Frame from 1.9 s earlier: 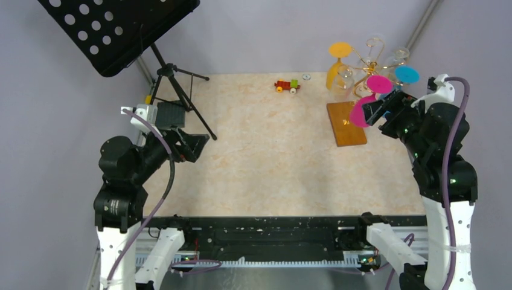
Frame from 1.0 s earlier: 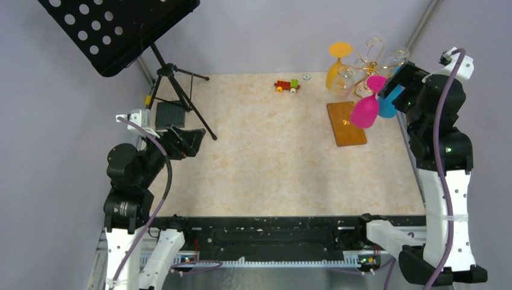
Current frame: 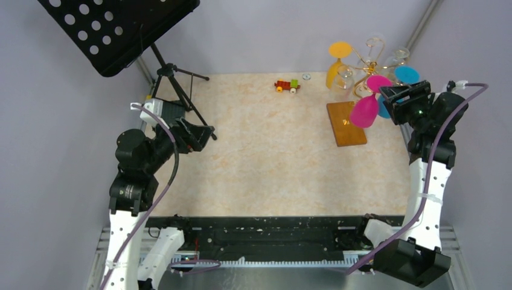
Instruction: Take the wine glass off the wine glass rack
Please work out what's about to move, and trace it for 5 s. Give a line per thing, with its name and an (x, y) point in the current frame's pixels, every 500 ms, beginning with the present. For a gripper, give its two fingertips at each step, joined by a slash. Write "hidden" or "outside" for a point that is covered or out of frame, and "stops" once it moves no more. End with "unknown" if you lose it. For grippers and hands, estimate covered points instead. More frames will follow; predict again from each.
pink wine glass: (369, 104) (368, 101) (367, 97) (370, 100) (369, 102) (366, 103) (364, 97) (371, 94) (381, 98) (377, 115) (345, 131)
robot's right gripper: (382, 88)/(385, 100) (386, 84)/(386, 92) (385, 88)/(385, 90) (386, 89)/(386, 89) (386, 91)/(386, 91) (380, 92)/(380, 92) (378, 85)/(378, 85) (386, 77)/(386, 77) (398, 84)/(398, 84) (391, 105)/(391, 105) (358, 126)/(358, 126)

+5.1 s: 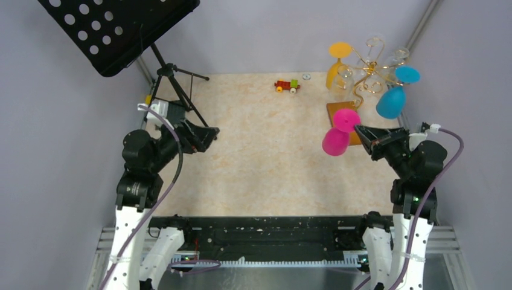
pink wine glass: (340, 134) (327, 105) (316, 103) (311, 105) (301, 108) (298, 111) (277, 109) (250, 106) (224, 124) (220, 112) (218, 115)
robot's left gripper: (202, 127)/(219, 127) (259, 129)/(264, 127) (283, 119)/(284, 119) (288, 113)/(288, 113) (289, 112)/(287, 111) (288, 114)/(287, 114) (285, 105)/(285, 105) (256, 109)/(256, 109) (233, 126)/(233, 126) (230, 114)/(230, 114) (223, 112)/(229, 113)
robot's right gripper: (356, 125)/(356, 125) (354, 102)/(354, 102) (350, 101)/(350, 101) (347, 103)/(347, 103) (343, 105)/(343, 105) (342, 108)/(342, 108) (339, 103)/(329, 115) (339, 113)/(338, 124) (341, 120)/(342, 129) stops

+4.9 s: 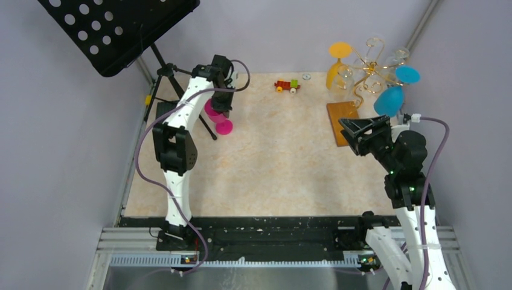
robot's left gripper: (225, 116)/(227, 116) (216, 107)/(231, 109) (209, 87)/(232, 89) (222, 112)/(240, 114) (227, 121)/(242, 126) stops
robot's right gripper: (340, 119)/(342, 129) (341, 114)/(343, 124) (344, 85)/(355, 100) (354, 76)/(362, 87) (353, 75)/(356, 83) (354, 71)/(357, 80) (353, 71)/(354, 76) (353, 71)/(354, 74) (355, 71)/(355, 72) (350, 71)/(351, 72) (349, 71)/(349, 71)

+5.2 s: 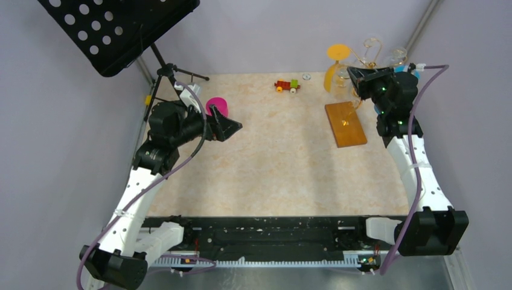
clear wine glass: (342, 83) (339, 82) (342, 80) (345, 79) (351, 84) (348, 94) (341, 108) (335, 120) (333, 127) (330, 127) (328, 125)
robot's left gripper: (225, 121)/(241, 124) (225, 121)/(241, 123) (226, 121)/(241, 123) (226, 121)/(242, 123) (226, 121)/(242, 123) (226, 121)/(241, 123) (227, 120)/(242, 122) (264, 139)/(273, 142) (301, 142)/(306, 142) (316, 127)/(316, 126) (321, 131)/(319, 131)
robot's right gripper: (349, 69)/(349, 69) (346, 68)/(346, 68) (352, 65)/(352, 65) (351, 63)/(351, 64) (358, 67)/(358, 68) (362, 71)/(362, 72) (359, 83)/(359, 84) (349, 110)/(349, 110) (352, 116)/(351, 117) stops

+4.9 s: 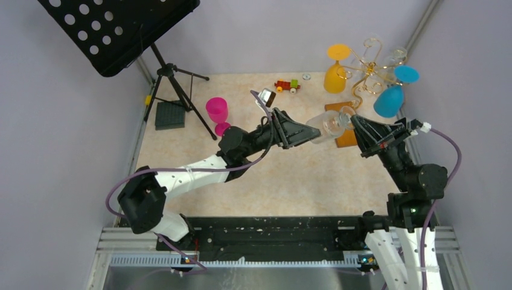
clear wine glass: (329, 125) (326, 126) (325, 132) (286, 120) (265, 118) (252, 118) (245, 119) stops
robot's left gripper: (321, 131)/(319, 131) (318, 129)/(318, 130) (319, 129)/(319, 130) (289, 118)/(290, 119) (270, 127)/(271, 128) (257, 126)/(258, 126) (249, 122)/(251, 123) (247, 119)/(249, 119) (248, 118)/(249, 118) (242, 115)/(253, 118) (231, 95)/(253, 99)
robot's right gripper: (352, 115)/(351, 115) (354, 118)/(353, 118) (355, 114)/(343, 127) (349, 128)/(346, 142) (347, 133)/(348, 147) (346, 137)/(348, 151) (345, 139)/(347, 153) (345, 139)/(346, 153) (344, 139)/(346, 153) (343, 140)/(344, 154) (343, 111)/(347, 124)

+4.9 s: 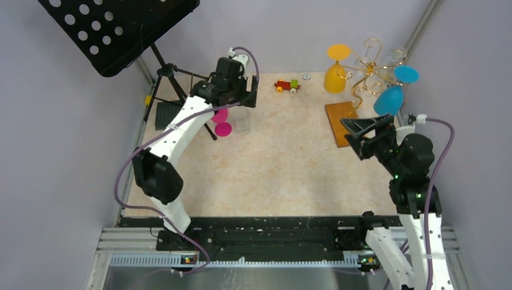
yellow wine glass: (336, 70) (336, 70) (336, 70) (336, 70) (336, 70) (341, 70) (342, 69) (343, 65) (343, 61) (348, 59) (354, 57)
robot's left gripper: (232, 97)/(254, 100) (227, 111)/(249, 113) (225, 123)/(246, 127) (228, 124)/(248, 128) stops
robot's right gripper: (342, 119)/(345, 133) (356, 52)/(365, 65) (343, 48)/(351, 55) (345, 44)/(353, 52) (343, 50)/(347, 54) (348, 50)/(349, 51) (347, 50)/(347, 50) (352, 47)/(352, 47) (353, 40)/(353, 40) (356, 41)/(356, 41) (365, 39)/(365, 39)

